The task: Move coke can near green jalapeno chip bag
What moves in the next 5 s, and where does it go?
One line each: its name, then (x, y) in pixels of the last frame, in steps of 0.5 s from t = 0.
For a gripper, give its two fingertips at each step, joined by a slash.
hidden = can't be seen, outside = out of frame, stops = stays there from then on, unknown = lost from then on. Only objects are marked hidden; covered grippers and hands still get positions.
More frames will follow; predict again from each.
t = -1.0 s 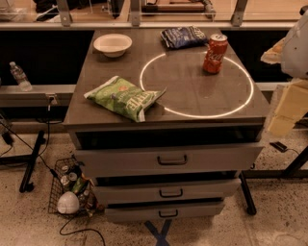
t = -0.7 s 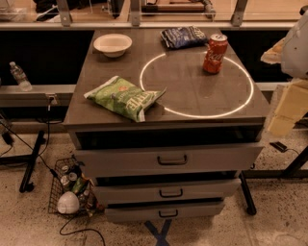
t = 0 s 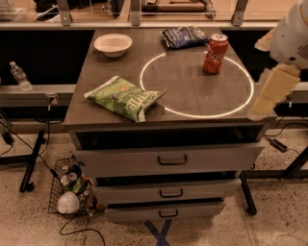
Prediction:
red coke can: (215, 54) (215, 54) (215, 54) (215, 54) (215, 54) (215, 54) (215, 54) (214, 54) (210, 55) (199, 57) (182, 62)
robot gripper with yellow fingers: (254, 117)/(256, 46) (245, 98)/(249, 47) (237, 79)/(242, 48) (230, 65)/(236, 48) (226, 64)/(231, 48) (214, 61)/(219, 43) (202, 62)/(208, 42) (199, 58)/(205, 44) (196, 54)/(201, 43) (187, 55)/(192, 42) (171, 63)/(175, 47)

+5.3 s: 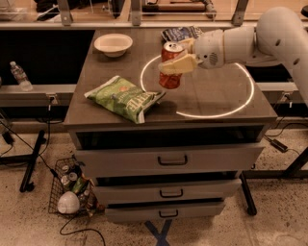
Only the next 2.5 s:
red coke can: (171, 65) (167, 69) (165, 73) (166, 76) stops
robot gripper with yellow fingers: (160, 68)/(164, 50) (156, 73)/(160, 54) (154, 77)/(158, 58) (156, 89)/(163, 52) (171, 78)/(180, 36) (192, 55)/(204, 13)

